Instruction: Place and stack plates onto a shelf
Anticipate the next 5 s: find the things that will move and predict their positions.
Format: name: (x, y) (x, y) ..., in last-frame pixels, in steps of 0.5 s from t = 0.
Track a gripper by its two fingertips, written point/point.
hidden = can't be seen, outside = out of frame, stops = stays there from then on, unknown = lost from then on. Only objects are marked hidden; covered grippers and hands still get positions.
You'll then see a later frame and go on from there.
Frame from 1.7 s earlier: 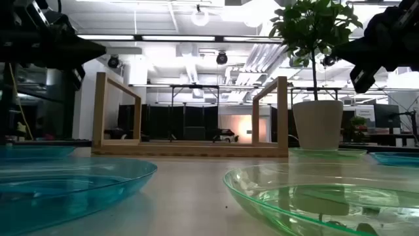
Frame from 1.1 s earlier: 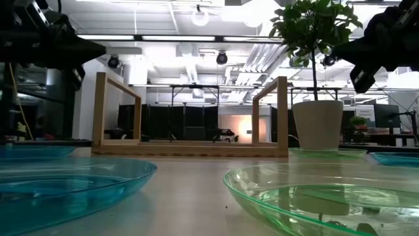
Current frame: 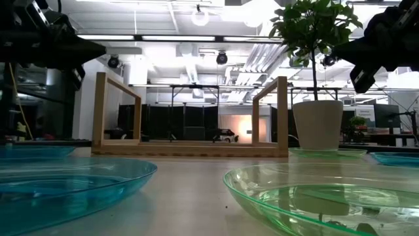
robot's right gripper: (333, 53)/(333, 53) (333, 53)/(333, 53) (333, 53)/(333, 53) (333, 53)/(333, 53) (333, 53)/(333, 53) (333, 53)/(333, 53) (333, 53)/(333, 53) (327, 32)/(327, 32) outside outside outside

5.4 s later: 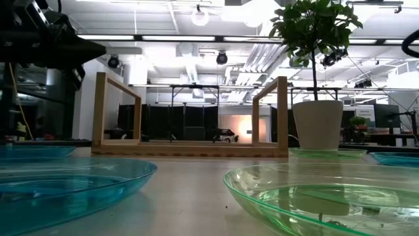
clear green plate: hidden hidden hidden (367, 18) (250, 31) (206, 77) (216, 117) (225, 138) (227, 146) stops
robot's left gripper: (106, 51)/(106, 50) (106, 50)/(106, 50) (106, 50)/(106, 50) (106, 50)/(106, 50) (106, 51)/(106, 50) (106, 50)/(106, 50) (106, 50)/(106, 50) (106, 50)/(106, 50) (106, 50)/(106, 50) (106, 50)/(106, 50) (107, 40)/(107, 40)
robot's right gripper: outside outside outside outside (248, 23)/(248, 23) (231, 73)/(231, 73) (231, 101)/(231, 101) (240, 109)/(240, 109) (230, 93)/(232, 93) (251, 66)/(259, 72) outside/(278, 13)

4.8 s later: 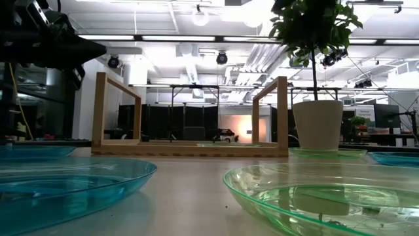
clear blue plate: (27, 153) (27, 153) (27, 153) (27, 153) (27, 153) (27, 153) (30, 153) (44, 131) (154, 56) (162, 109) (159, 133)
robot's left gripper: (107, 50)/(107, 50) (105, 14)/(105, 14) outside (73, 44)/(79, 22) (28, 92)/(47, 80) (25, 140)/(45, 138) (19, 164)/(36, 169) (40, 116)/(40, 116) outside (168, 100)/(168, 100) (165, 130)/(165, 131)
robot's right gripper: (271, 10)/(276, 35) outside/(279, 5) outside/(273, 6) outside/(273, 8) outside/(276, 7) outside/(280, 12) outside/(280, 13) outside/(280, 14) outside/(280, 17) stops

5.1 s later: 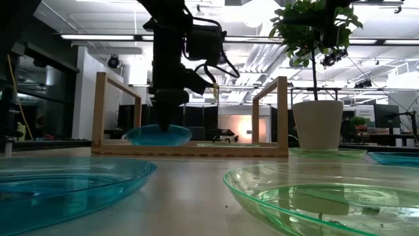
clear blue plate: (159, 136) (158, 145) stops
clear green plate: (327, 153) (327, 153) (327, 153) (327, 153) (327, 153) (327, 153) (326, 153) (322, 153) (328, 129) (345, 84) (293, 56)
robot's left gripper: (165, 131)/(165, 131) (168, 115)/(171, 116) outside outside outside outside stops
robot's right gripper: outside/(281, 20) outside/(280, 20) outside/(278, 16) outside/(278, 16) (365, 94)/(388, 107) (356, 137)/(382, 144) (350, 152)/(365, 157) (354, 158)/(355, 158) (354, 118)/(354, 118) (378, 71)/(378, 71) (290, 61)/(290, 61)

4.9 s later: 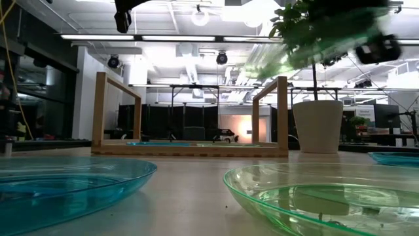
clear green plate: (313, 47) (214, 91) (222, 106) (229, 119) (235, 127) (236, 128) (231, 135) (231, 138) (231, 140) stops
robot's right gripper: (320, 58)/(320, 58) (257, 93)/(257, 93) (246, 101)/(246, 101) (257, 104)/(257, 104) (258, 111)/(258, 111) (252, 111)/(260, 112) (242, 116)/(255, 119) (241, 118)/(254, 120) (262, 129)/(264, 129) (258, 131)/(258, 131) (259, 137)/(259, 137)

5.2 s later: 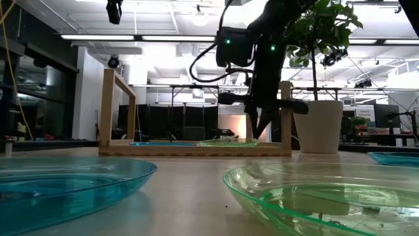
wooden shelf with handles: (195, 121) (196, 121) (200, 120) stops
robot's left gripper: outside outside outside outside outside outside outside outside outside outside (169, 54)/(169, 54)
robot's right gripper: (254, 139)/(254, 139) (262, 138)/(262, 138) (257, 138)/(257, 138) (264, 135)/(264, 135) (257, 135)/(257, 135) (264, 135)/(264, 135) (262, 139)/(262, 139) (257, 143)/(257, 143) (251, 131)/(251, 131) (274, 70)/(274, 70) (290, 56)/(290, 56)

